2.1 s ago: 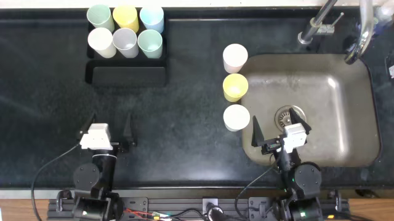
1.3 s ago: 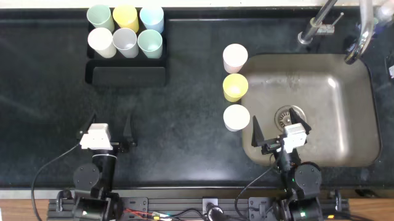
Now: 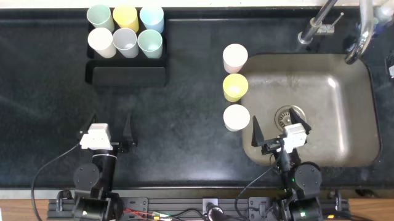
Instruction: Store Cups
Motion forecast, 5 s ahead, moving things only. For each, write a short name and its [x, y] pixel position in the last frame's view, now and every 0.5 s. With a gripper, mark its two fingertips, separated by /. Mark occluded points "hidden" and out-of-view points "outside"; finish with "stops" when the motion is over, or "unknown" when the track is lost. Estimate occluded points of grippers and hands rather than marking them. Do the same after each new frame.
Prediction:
pink cup: [235, 58] [235, 58] [235, 58] [235, 58] [235, 58] [235, 58] [233, 57] [208, 47] [123, 30] [90, 62] [91, 64]
left gripper: [95, 112]/[129, 112] [92, 109]/[127, 109] [101, 62]/[141, 68] [167, 21]/[203, 32] [205, 38]/[228, 48] [219, 51]/[230, 57] [221, 54]/[224, 57] [197, 46]/[200, 49] [112, 33]/[115, 35] [82, 64]/[85, 67] [84, 66]/[87, 69]

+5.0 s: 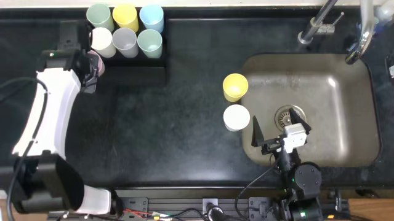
yellow cup: [235, 87] [235, 87] [235, 87] [235, 87] [235, 87] [235, 87] [235, 87] [235, 87] [235, 87] [234, 83] [218, 71]
left gripper: [84, 66]/[87, 69] [87, 67]/[90, 69] [89, 68]/[92, 71] [87, 68]/[90, 71] [84, 67]/[93, 72] [79, 64]/[95, 73] [88, 56]/[110, 69] [179, 50]/[204, 60] [215, 75]/[231, 83] [220, 77]/[228, 82] [207, 68]/[210, 70]

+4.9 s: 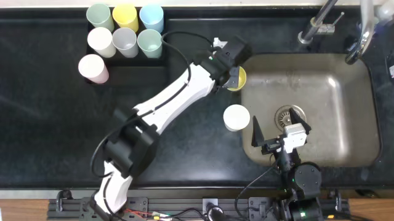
yellow cup: [233, 77] [159, 44] [115, 69] [117, 69] [119, 68] stops
left gripper: [222, 74]/[225, 76] [148, 45]/[152, 47] [106, 71]/[110, 73] [109, 70]/[112, 73] [111, 69]/[114, 72] [113, 69]/[116, 72] [113, 69]/[116, 72] [108, 66]/[121, 73] [103, 61]/[121, 71] [91, 57]/[120, 66] [73, 54]/[118, 59]

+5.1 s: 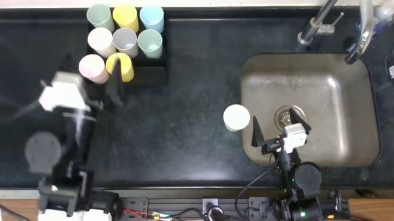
left gripper: [69, 53]/[118, 58] [81, 90]/[125, 97] [90, 104]/[129, 109] [93, 107]/[130, 111] [95, 109]/[131, 112] stops
right gripper: [254, 115]/[291, 108] [254, 115]/[291, 108] [254, 115]/[291, 108] [254, 115]/[291, 108] [254, 115]/[291, 108] [254, 115]/[291, 108] [255, 115]/[291, 108] [263, 113]/[299, 99] [263, 113]/[295, 98] [250, 116]/[275, 107] [245, 117]/[259, 113]

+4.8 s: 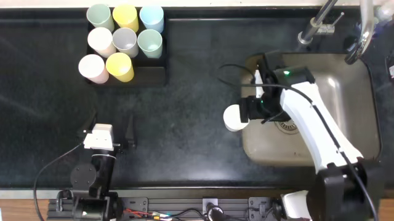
white cup: [236, 118] [239, 117] [222, 72] [167, 50] [154, 68] [154, 68] [153, 67] [155, 69] [155, 68] [151, 68] [149, 68]
right gripper: [242, 117]/[263, 113] [249, 115]/[252, 114] [234, 74]/[238, 72] [182, 53]/[186, 52] [165, 66]/[168, 64] [164, 66]/[167, 64] [163, 66]/[166, 64] [164, 68]/[168, 66] [163, 69]/[169, 65] [160, 69]/[177, 60] [178, 66]/[199, 56]

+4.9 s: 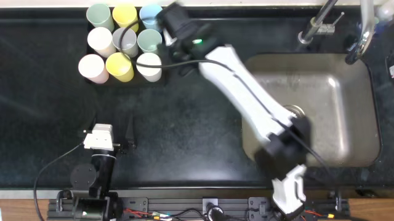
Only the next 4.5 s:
right gripper: [169, 62]/[187, 52] [214, 83]/[245, 73] [259, 104]/[303, 95] [259, 108]/[299, 100] [260, 112]/[295, 106] [262, 111]/[299, 107] [264, 111]/[302, 108] stops

